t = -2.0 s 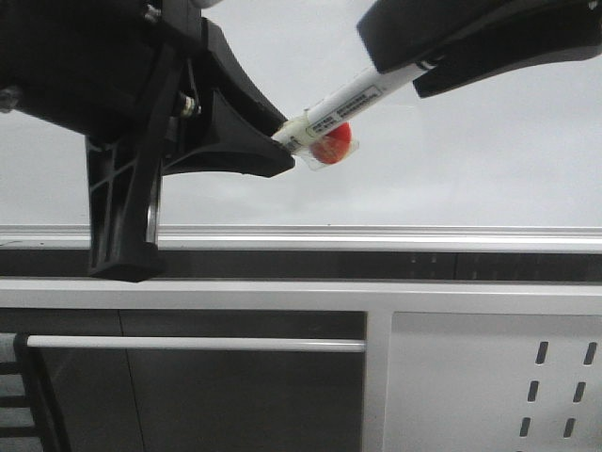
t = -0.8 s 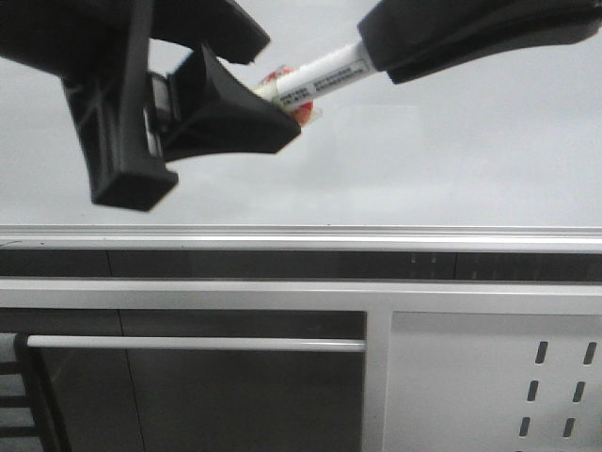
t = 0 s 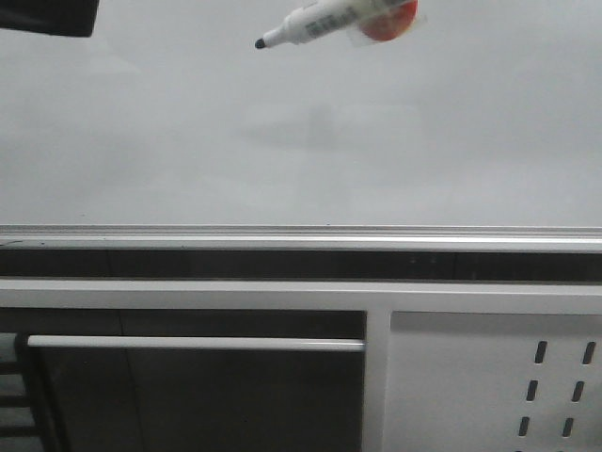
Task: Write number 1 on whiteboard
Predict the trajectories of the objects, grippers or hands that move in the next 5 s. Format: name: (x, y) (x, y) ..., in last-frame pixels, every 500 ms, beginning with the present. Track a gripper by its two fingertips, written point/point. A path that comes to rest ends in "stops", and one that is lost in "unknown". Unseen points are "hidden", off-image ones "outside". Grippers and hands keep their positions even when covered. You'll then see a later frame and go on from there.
white marker with red magnet: (362, 8) (448, 50) (500, 26) (500, 63) (487, 118) (476, 156) (435, 178) (362, 193) (321, 203) (318, 199) (313, 200)
robot's left gripper: outside (56, 39)/(56, 39) (15, 48)/(15, 48) (8, 28)/(8, 28) (2, 12)/(2, 12) (1, 11)/(1, 11) (66, 22)/(66, 22) (131, 120)/(133, 167) (214, 231)/(203, 325) (254, 205)/(241, 286) (284, 173)/(274, 247)
robot's right gripper: outside outside outside outside outside (585, 199)/(599, 193) outside (509, 179)/(519, 178) (479, 186)/(489, 187) (477, 183)/(487, 185) (473, 186)/(483, 188)

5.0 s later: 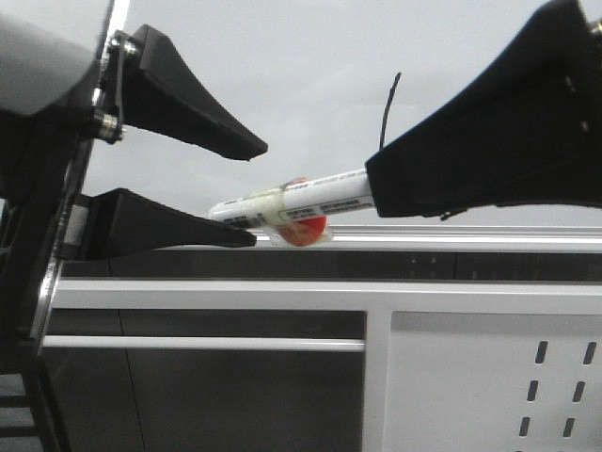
white marker with red magnet: (312, 201) (313, 197) (316, 191) (319, 185) (324, 177) (300, 140) (191, 67) (153, 66) (163, 112) (165, 129) (166, 126)
robot's left gripper: (284, 173)/(274, 247) (282, 174)/(272, 246) (270, 201)/(266, 233) (268, 207)/(265, 228) (272, 201)/(270, 219) (267, 171)/(268, 187) (195, 93)/(203, 100) (95, 74)/(106, 74) (167, 205)/(179, 208) (162, 174)/(173, 176) (145, 156)/(156, 155)
robot's right gripper: (473, 185)/(483, 188) (473, 185)/(483, 188) (474, 177)/(484, 180) (474, 177)/(485, 180) (464, 139)/(481, 147) (473, 79)/(516, 103) outside stops

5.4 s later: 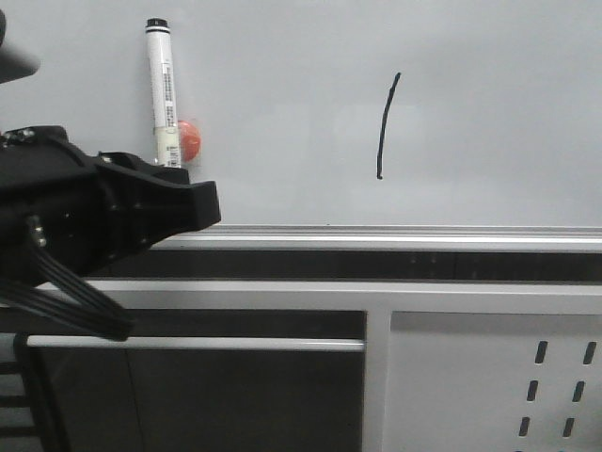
robot's left gripper: (170, 187)/(181, 186) (177, 186)/(188, 185) (172, 186)/(183, 186) (176, 186)/(187, 185) (162, 184)/(200, 182) (155, 191)/(197, 189) (149, 159)/(160, 160) outside outside stops

